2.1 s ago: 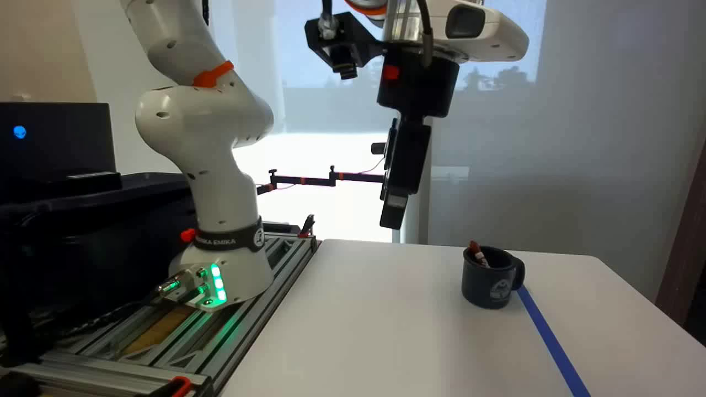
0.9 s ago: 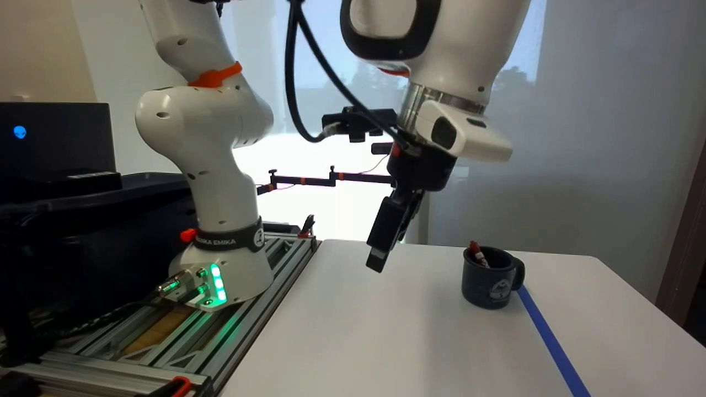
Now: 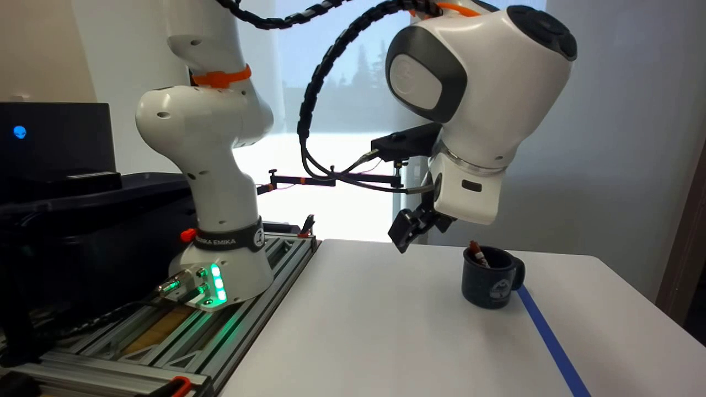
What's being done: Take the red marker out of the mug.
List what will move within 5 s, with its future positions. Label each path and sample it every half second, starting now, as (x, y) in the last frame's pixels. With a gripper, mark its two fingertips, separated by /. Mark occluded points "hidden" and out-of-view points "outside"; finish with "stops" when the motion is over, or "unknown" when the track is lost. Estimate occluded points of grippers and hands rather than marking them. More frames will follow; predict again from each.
gripper: (399, 250)/(436, 231) (425, 240)/(459, 223) (450, 241)/(479, 223) (465, 253)/(493, 234) (467, 254)/(494, 234) (472, 251)/(493, 236) (471, 254)/(487, 243) (473, 257)/(488, 246) (480, 258)/(493, 249) (477, 265)/(492, 255) (480, 264)/(485, 261)

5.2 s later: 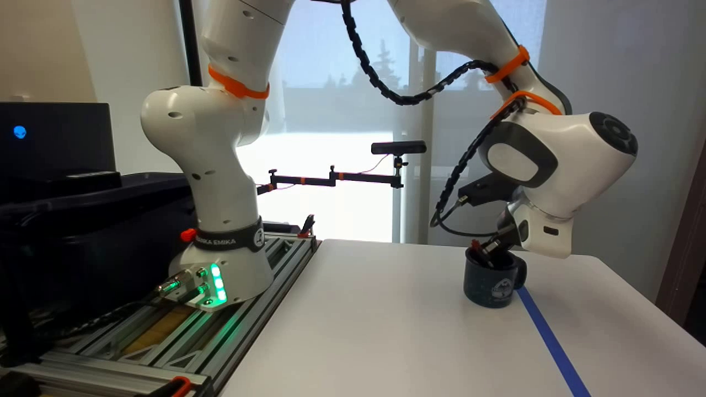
red marker: (489, 268) (489, 246) (491, 223) (500, 232) (491, 267) (481, 302) (474, 328) (472, 332) stops
gripper: (480, 264)/(486, 260) (479, 243)/(485, 240) (478, 213)/(485, 210) (491, 229)/(500, 227) (469, 283)/(478, 280) (464, 318)/(471, 314) (459, 324)/(465, 319) (455, 325)/(474, 306) (476, 303)/(492, 273) (491, 276)/(488, 241) (508, 276)/(490, 243)

